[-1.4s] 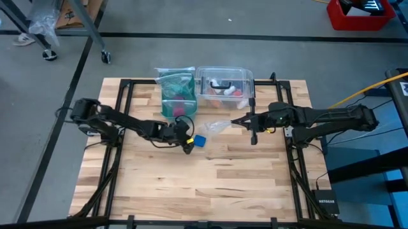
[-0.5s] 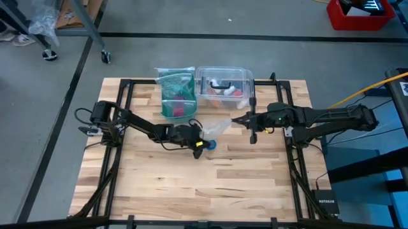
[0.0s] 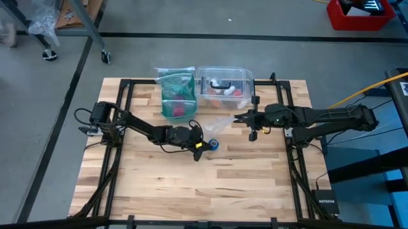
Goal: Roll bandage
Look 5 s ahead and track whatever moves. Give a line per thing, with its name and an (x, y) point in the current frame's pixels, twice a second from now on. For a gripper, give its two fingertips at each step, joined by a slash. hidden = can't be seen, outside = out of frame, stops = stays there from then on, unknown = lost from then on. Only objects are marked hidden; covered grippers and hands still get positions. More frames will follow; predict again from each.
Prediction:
blue bandage roll: (213, 144) (213, 145) (213, 145) (213, 145) (213, 145) (214, 145) (216, 145) (218, 146) (220, 144) (218, 141) (203, 142)
small clear plastic bag: (218, 126) (218, 127) (219, 128) (219, 129) (221, 130) (223, 132) (227, 131) (230, 131) stops
robot's left gripper: (213, 148)/(213, 148) (213, 145)/(214, 151) (215, 138)/(214, 145) (211, 143)/(210, 149) (214, 142)/(212, 148) (215, 144)/(213, 150) (212, 152)/(210, 156) (216, 150)/(216, 150) (218, 150)/(218, 150) (218, 145)/(218, 145) (199, 148)/(199, 148)
robot's right gripper: (236, 117)/(236, 117) (235, 116)/(235, 116) (235, 116)/(235, 116) (235, 117)/(235, 117) (235, 117)/(235, 117) (235, 117)/(235, 117) (235, 117)/(235, 117) (235, 117)/(235, 117) (235, 118)/(235, 117) (237, 124)/(236, 120) (244, 138)/(241, 132)

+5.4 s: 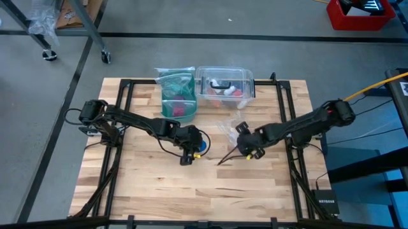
blue bandage roll: (201, 146) (202, 146) (205, 145) (209, 145) (213, 144) (214, 139) (210, 141) (204, 146) (201, 148) stops
small clear plastic bag: (232, 128) (232, 128) (233, 129) (234, 130) (234, 131) (231, 131) (227, 133) (224, 136) stops
robot's left gripper: (198, 150)/(198, 150) (199, 150)/(199, 150) (200, 150)/(200, 150) (203, 147)/(203, 147) (207, 147)/(207, 147) (215, 141)/(215, 141) (212, 137)/(212, 137) (212, 136)/(212, 140) (213, 140)/(214, 149) (213, 139)/(214, 147) (213, 133)/(214, 141)
robot's right gripper: (245, 144)/(242, 138) (244, 141)/(240, 136) (236, 131)/(235, 129) (234, 134)/(234, 134) (235, 133)/(235, 132) (237, 131)/(237, 131) (237, 134)/(237, 134) (235, 134)/(235, 134) (232, 131)/(232, 131) (232, 133)/(232, 133) (231, 135)/(231, 135)

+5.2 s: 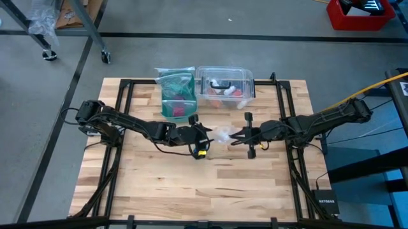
small clear plastic bag: (222, 134) (222, 135) (223, 135) (224, 137) (226, 140) (228, 144) (231, 150) (233, 155) (233, 157) stops
robot's left gripper: (212, 130)/(214, 138) (212, 129)/(213, 137) (211, 129)/(213, 137) (211, 128)/(213, 136) (216, 124)/(218, 132) (217, 127)/(219, 136) (221, 136)/(220, 145) (222, 134)/(221, 143) (222, 137)/(221, 146) (221, 129)/(222, 138) (223, 134)/(223, 143)
robot's right gripper: (231, 137)/(231, 137) (231, 137)/(231, 137) (231, 141)/(231, 141) (232, 144)/(232, 144) (231, 144)/(231, 144) (231, 148)/(231, 148) (231, 150)/(231, 150) (232, 154)/(232, 154) stops

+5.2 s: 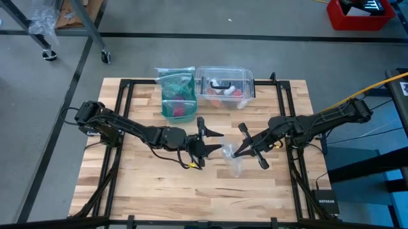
small clear plastic bag: (232, 159) (232, 160) (230, 161) (221, 159) (217, 157) (219, 155) (221, 153) (223, 153) (224, 149) stops
robot's left gripper: (223, 134)/(223, 143) (225, 133)/(225, 142) (226, 142)/(225, 148) (224, 143)/(224, 143) (208, 141)/(208, 141) (210, 141)/(210, 141) (211, 143)/(211, 143) (213, 145)/(213, 145) (213, 145)/(213, 145) (213, 144)/(213, 146) (206, 138)/(205, 145)
robot's right gripper: (232, 157)/(232, 157) (230, 157)/(230, 157) (229, 157)/(229, 157) (228, 157)/(227, 155) (229, 158)/(226, 152) (225, 148)/(223, 142) (223, 144)/(222, 137) (215, 148)/(214, 142) (216, 149)/(216, 148) (216, 147)/(215, 147) (219, 146)/(219, 146)

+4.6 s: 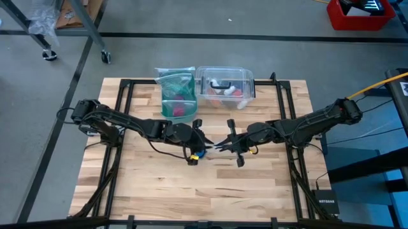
blue bandage roll: (200, 153) (200, 152) (200, 152) (201, 151) (203, 151) (205, 150) (207, 149) (209, 147) (211, 146) stops
small clear plastic bag: (224, 147) (225, 146) (226, 145) (226, 144) (225, 144) (225, 144) (223, 144) (222, 142) (220, 141) (219, 137) (220, 136)
robot's left gripper: (213, 143)/(213, 146) (203, 139)/(203, 145) (195, 145)/(196, 151) (195, 153)/(195, 158) (198, 150)/(198, 155) (202, 147)/(202, 152) (204, 148)/(204, 152) (206, 140)/(206, 143) (203, 140)/(203, 143) (199, 151)/(199, 154) (205, 147)/(205, 150)

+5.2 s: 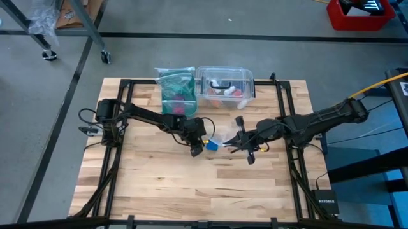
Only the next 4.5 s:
small clear plastic bag: (222, 136) (229, 137) stops
robot's left gripper: (201, 147)/(202, 149) (196, 140)/(196, 141) (196, 137)/(196, 137) (197, 142)/(198, 144) (197, 145)/(200, 148) (205, 145)/(208, 148) (210, 142)/(213, 145) (210, 148)/(213, 151) (212, 149)/(213, 154) (213, 152)/(213, 153)
robot's right gripper: (225, 145)/(225, 145) (232, 142)/(232, 142) stops

